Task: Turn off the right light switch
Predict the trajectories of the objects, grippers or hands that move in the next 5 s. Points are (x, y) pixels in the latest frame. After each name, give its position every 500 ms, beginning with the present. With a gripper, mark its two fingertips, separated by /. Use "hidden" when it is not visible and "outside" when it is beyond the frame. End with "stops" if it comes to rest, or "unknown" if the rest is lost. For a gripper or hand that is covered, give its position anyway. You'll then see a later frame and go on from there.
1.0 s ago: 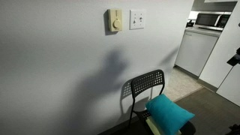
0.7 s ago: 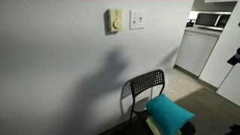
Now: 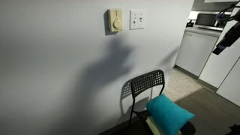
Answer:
gripper: (219, 47)/(216, 53) (202, 37)/(201, 45) (183, 28)/(184, 37) (166, 22)/(169, 31) (164, 24)/(169, 32) (163, 29)/(166, 39) (161, 31)/(167, 42) (163, 18)/(170, 29) (151, 14)/(158, 25) (143, 14)/(151, 25) (142, 17)/(149, 27)

